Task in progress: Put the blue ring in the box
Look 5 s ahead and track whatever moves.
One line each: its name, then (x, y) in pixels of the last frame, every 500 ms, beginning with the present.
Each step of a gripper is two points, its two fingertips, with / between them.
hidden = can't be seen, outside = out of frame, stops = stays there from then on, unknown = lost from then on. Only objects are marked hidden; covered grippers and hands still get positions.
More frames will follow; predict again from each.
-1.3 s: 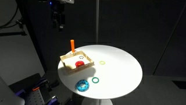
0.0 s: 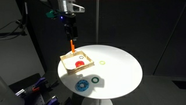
blue ring: (83, 85) (83, 85) (83, 85) (83, 85) (83, 85) (83, 85) (83, 85) (83, 85) (83, 83) (83, 72) (83, 64)
robot gripper: (75, 43)/(69, 40) (76, 50)/(71, 46) (77, 57)/(73, 52) (79, 66)/(75, 60) (82, 74)/(78, 68) (83, 78)/(79, 73) (82, 84)/(79, 78) (82, 86)/(80, 80) (82, 83)/(81, 80) (82, 72)/(81, 69) (82, 64)/(81, 61)

